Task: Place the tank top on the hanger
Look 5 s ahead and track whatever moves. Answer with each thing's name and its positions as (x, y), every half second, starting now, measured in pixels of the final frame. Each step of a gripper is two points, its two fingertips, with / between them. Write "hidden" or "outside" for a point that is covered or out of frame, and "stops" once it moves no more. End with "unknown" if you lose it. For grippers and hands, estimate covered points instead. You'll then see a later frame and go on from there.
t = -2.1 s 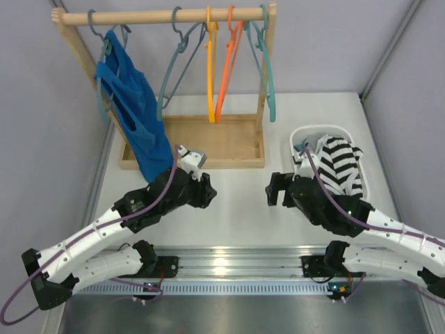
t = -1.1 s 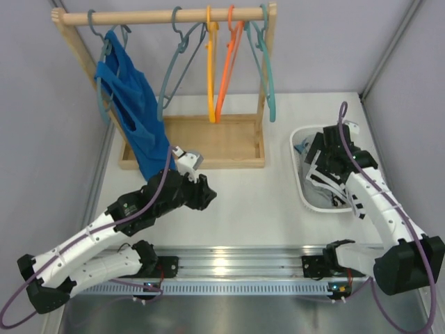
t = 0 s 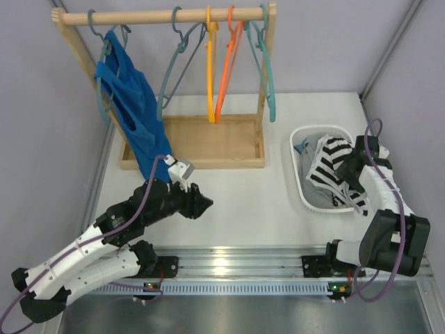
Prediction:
black and white striped tank top: (338, 172) (337, 169) (332, 163) (310, 165) (301, 165) (291, 167) (281, 169) (252, 178) (245, 197) (239, 199) (233, 200)
robot's left gripper: (203, 196)/(212, 201) (201, 195)/(211, 201) (205, 194)/(214, 199) (225, 186)/(234, 191) (255, 177)/(262, 183) (269, 171)/(270, 171) (238, 155)/(238, 155) (229, 151)/(229, 151) (221, 208)/(221, 208) (211, 203)/(211, 203) (205, 188)/(205, 188)
robot's right gripper: (341, 178)/(355, 188) (349, 168)/(350, 169) (324, 121)/(325, 122) (285, 132)/(285, 133) (284, 133)/(284, 133) (286, 136)/(286, 136) (278, 122)/(279, 122) (261, 141)/(262, 141) (262, 194)/(274, 194) (268, 190)/(287, 190) (256, 211)/(270, 207)

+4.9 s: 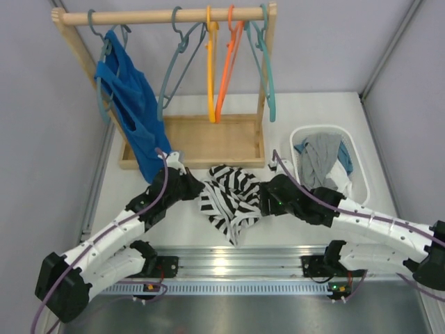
robot's left gripper: (203, 186)/(203, 186) (205, 194)/(205, 194) (203, 194)/(203, 194) (202, 196)/(202, 196) (201, 201)/(203, 201) (194, 195)/(202, 194) (196, 185)/(203, 187) (155, 85)/(168, 87) (161, 55)/(179, 56) (165, 56)/(182, 59) (169, 64)/(185, 67)
robot's right gripper: (259, 205)/(275, 202) (232, 229)/(252, 222) (237, 240)/(240, 240) (255, 194)/(256, 194) (259, 208)/(262, 209) (257, 199)/(272, 200) (263, 200)/(279, 202) (264, 201)/(280, 202) (267, 202)/(283, 203) stops

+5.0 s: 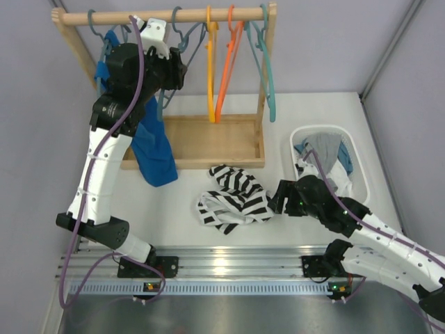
grey-blue plastic hanger: (180, 63) (180, 63) (180, 63) (179, 63) (177, 60) (173, 57) (170, 66) (169, 86) (190, 153) (197, 166) (206, 170)
robot's left gripper: (169, 64)/(185, 67) (168, 66)/(180, 68) (170, 67)/(176, 69) (172, 68)/(175, 68) (169, 63)/(171, 64) (165, 62)/(167, 62) (161, 74)/(163, 74) (159, 99)/(161, 100) (176, 159)/(178, 159) (184, 174)/(185, 174) (192, 172)/(194, 172)
robot's right gripper: (269, 203)/(286, 204) (269, 203)/(286, 204) (269, 204)/(286, 204) (269, 204)/(286, 204) (269, 204)/(286, 205) (269, 206)/(286, 206) (269, 209)/(286, 209) (269, 208)/(285, 207) (259, 225)/(271, 219) (256, 224)/(274, 216) (255, 223)/(273, 217)

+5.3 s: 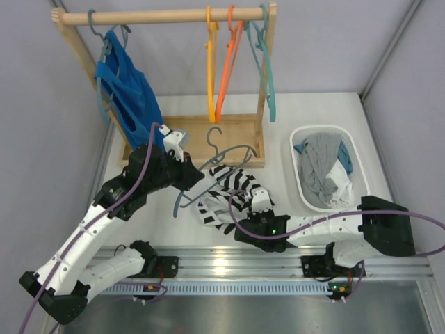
grey-blue plastic hanger: (212, 171) (210, 175) (209, 179) (209, 186) (207, 187) (207, 188) (210, 194) (213, 194) (220, 194) (234, 193) (246, 192)
robot's left gripper: (201, 174)/(203, 174) (197, 173)/(199, 174) (197, 182)/(198, 183) (197, 190)/(198, 191) (196, 191)/(197, 192) (192, 188)/(194, 190) (196, 196)/(197, 197) (197, 196)/(198, 197) (206, 195)/(207, 196) (217, 196)/(218, 197) (234, 197)/(236, 198)
robot's right gripper: (260, 216)/(265, 215) (263, 200)/(265, 199) (262, 188)/(263, 187) (264, 185)/(265, 184) (264, 182)/(266, 182) (264, 181)/(266, 181) (266, 180)/(267, 179) (266, 179)/(267, 179) (265, 173)/(266, 172) stops

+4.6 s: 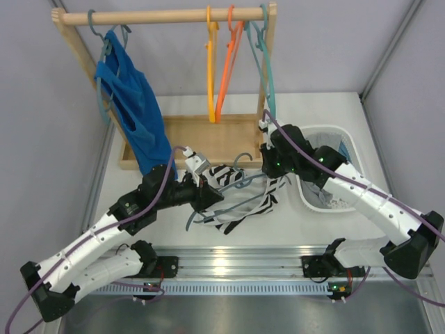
grey-blue plastic hanger: (238, 193) (250, 191) (250, 187) (252, 188) (252, 188) (253, 188) (255, 187) stops
robot's left gripper: (222, 195)/(223, 197) (237, 195)/(238, 196) (238, 191)/(240, 192) (240, 192)/(241, 193) (241, 192)/(242, 193) (240, 192)/(241, 193) (233, 186)/(238, 189) (206, 188)/(213, 188) (203, 205)/(213, 206) (206, 206)/(216, 208) (210, 206)/(214, 207)
robot's right gripper: (263, 169)/(265, 168) (266, 171)/(270, 169) (270, 173)/(284, 169) (255, 171)/(266, 165) (250, 170)/(259, 166) (253, 169)/(254, 169) (254, 170)/(255, 170) stops

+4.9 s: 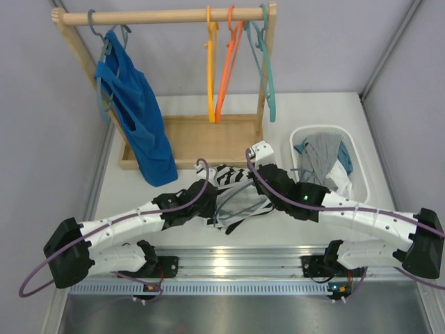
grey-blue plastic hanger: (258, 187) (260, 185) (260, 183) (258, 183) (254, 185) (251, 184) stops
robot's left gripper: (209, 206)/(215, 207) (210, 205)/(210, 205) (208, 209)/(208, 209) (215, 195)/(215, 195) (221, 184)/(221, 184) (221, 180)/(221, 180) (219, 179)/(219, 179) (216, 171)/(223, 173) (213, 168)/(223, 174) (214, 184)/(223, 191) (218, 189)/(224, 195)
robot's right gripper: (257, 173)/(258, 172) (259, 167)/(260, 167) (261, 165)/(262, 164) (257, 167)/(258, 166) (250, 169)/(251, 169) (249, 165)/(250, 165) (246, 162)/(247, 162) (241, 165)/(242, 165) stops

